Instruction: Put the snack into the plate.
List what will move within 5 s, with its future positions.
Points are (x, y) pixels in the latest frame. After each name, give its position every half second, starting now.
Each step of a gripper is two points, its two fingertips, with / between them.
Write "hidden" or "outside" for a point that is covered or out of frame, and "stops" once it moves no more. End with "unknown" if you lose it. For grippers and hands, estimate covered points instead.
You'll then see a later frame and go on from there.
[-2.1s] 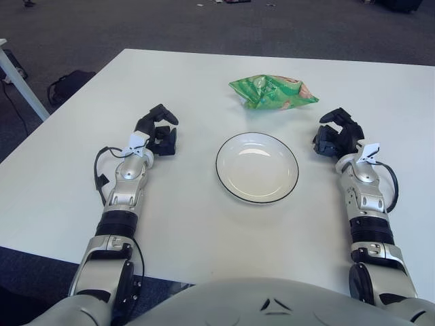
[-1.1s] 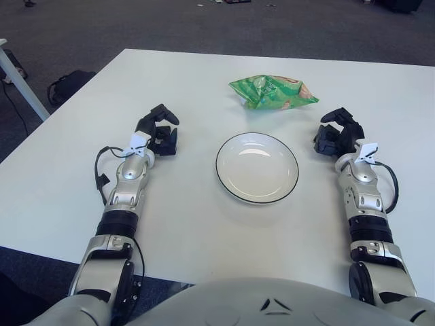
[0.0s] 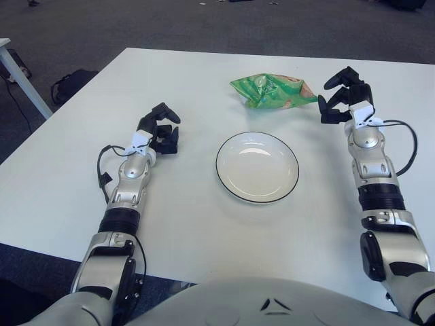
right gripper: (319, 96)/(325, 88) (317, 85)/(325, 72) (306, 78)/(314, 55) (294, 83)/(294, 48) (280, 84)/(279, 49) (267, 84)/(266, 50) (257, 89)/(257, 64) (265, 103)/(264, 81) (285, 94)/(272, 69) (303, 93)/(292, 66) (313, 86)/(307, 57)

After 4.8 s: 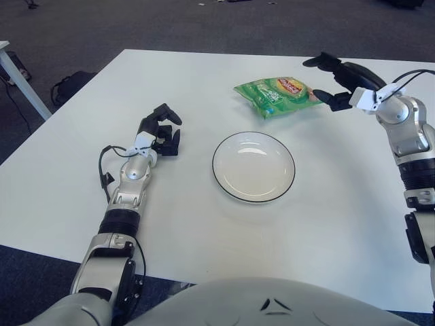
green bag of chips: (279, 96) (279, 96) (279, 96) (279, 96) (279, 96) (279, 96) (279, 98) (295, 111) (311, 125) (327, 139) (327, 139)
right gripper: (313, 92)/(303, 64) (308, 91)/(305, 62) (297, 98)/(296, 67) (283, 96)/(280, 66) (272, 96)/(269, 68) (265, 100)/(262, 74) (269, 109)/(266, 87) (286, 113)/(275, 94) (303, 118)/(284, 101) (320, 123)/(294, 107) (321, 119)/(296, 97)

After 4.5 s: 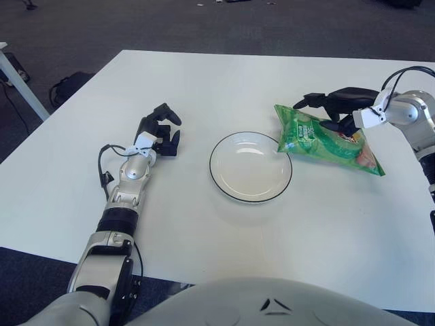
green bag of chips: (327, 139) (327, 139) (327, 139) (330, 141) (330, 142) (329, 144) (332, 140) (345, 139) (348, 133) (332, 125) (306, 113)
right gripper: (320, 123)/(294, 107) (321, 119)/(296, 97) (319, 121)/(299, 91) (316, 144)/(302, 109) (312, 154)/(303, 117) (309, 161)/(302, 122) (309, 151)/(307, 114) (312, 144)/(319, 115) (317, 140)/(322, 112) (308, 132)/(312, 105) (290, 122)/(291, 94)

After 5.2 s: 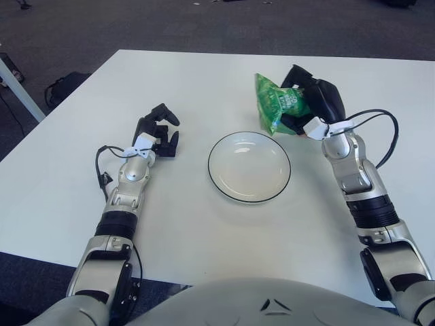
green bag of chips: (294, 107) (262, 104) (250, 125) (247, 145) (253, 155) (257, 151) stops
right gripper: (281, 118)/(281, 88) (260, 118)/(248, 87) (253, 136)/(235, 111) (251, 156)/(228, 135) (261, 168)/(230, 146) (276, 168)/(227, 133) (291, 141)/(239, 100) (299, 121)/(254, 81) (298, 110)/(271, 82) (301, 105)/(287, 87) (309, 106)/(301, 97)

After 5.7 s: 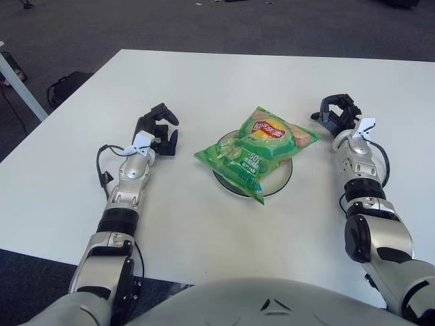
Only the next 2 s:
left gripper: (177, 130)/(178, 124) (173, 129)/(175, 124) (170, 128)/(172, 124) stops
right gripper: (322, 109)/(322, 113) (319, 111)/(320, 111) (312, 116)/(314, 113) (303, 124)/(305, 120) (303, 125)/(305, 122)

